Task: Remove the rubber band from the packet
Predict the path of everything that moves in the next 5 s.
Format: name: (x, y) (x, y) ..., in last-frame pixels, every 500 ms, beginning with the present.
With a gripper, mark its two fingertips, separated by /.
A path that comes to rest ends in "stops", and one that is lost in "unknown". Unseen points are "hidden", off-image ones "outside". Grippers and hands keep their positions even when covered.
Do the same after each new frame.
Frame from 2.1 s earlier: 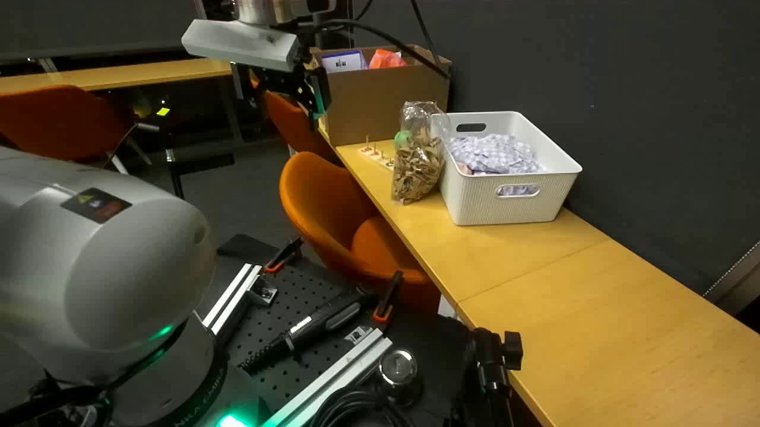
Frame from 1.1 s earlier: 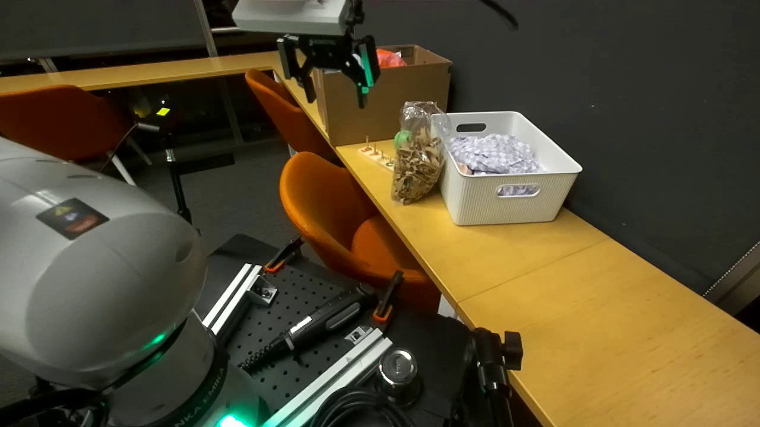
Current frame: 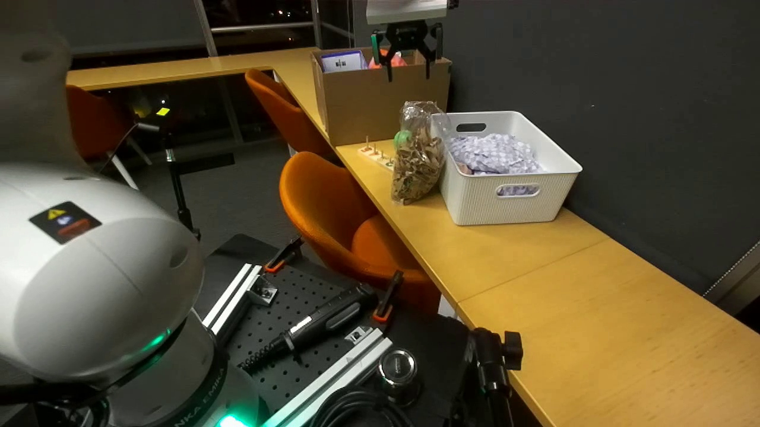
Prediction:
gripper: (428, 77)/(393, 80) (430, 89)/(417, 91) (433, 105)/(433, 105) (431, 114)/(430, 114) (424, 125)/(424, 125) (408, 134)/(408, 134) (429, 116)/(428, 116) (428, 120)/(428, 120) (423, 142)/(422, 142) (429, 150)/(410, 151) (432, 156)/(401, 158)

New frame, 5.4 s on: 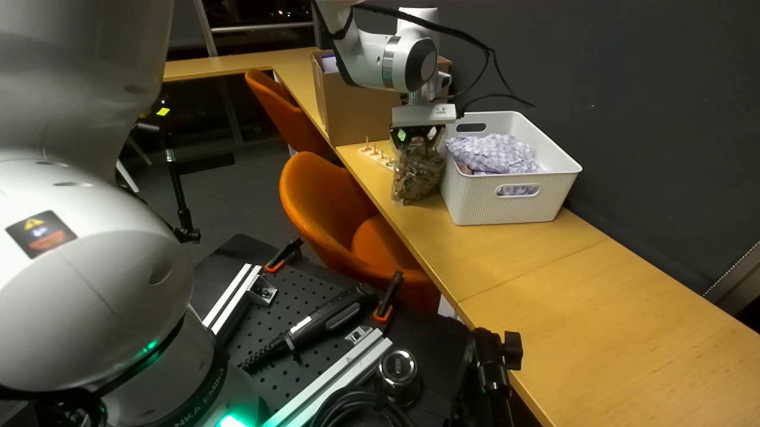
bunch of tan rubber bands: (418, 163) (418, 160) (424, 134) (430, 105) (433, 67) (423, 49) (408, 73) (396, 104) (386, 116) (388, 115) (388, 127)
gripper: (426, 158)/(408, 159) (420, 154)/(417, 155) (425, 134)/(422, 135) (432, 105)/(428, 106) (436, 68)/(432, 69) (429, 42)/(425, 44) (406, 75)/(403, 76) (402, 107)/(399, 108) (391, 120)/(388, 120) (394, 115)/(391, 116) (395, 123)/(392, 124)

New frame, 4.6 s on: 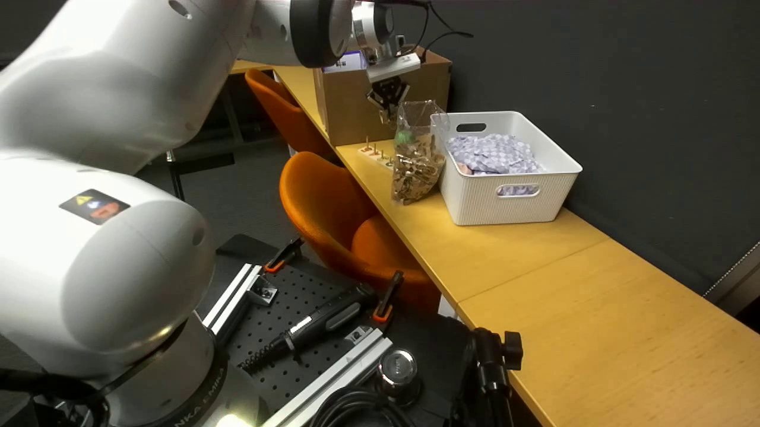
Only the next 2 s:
bunch of tan rubber bands: (388, 115) (387, 131) (382, 150) stops
gripper: (394, 117)/(392, 118) (396, 124)/(392, 125) (403, 119)/(386, 125) (408, 107)/(382, 116) (409, 82)/(381, 91)

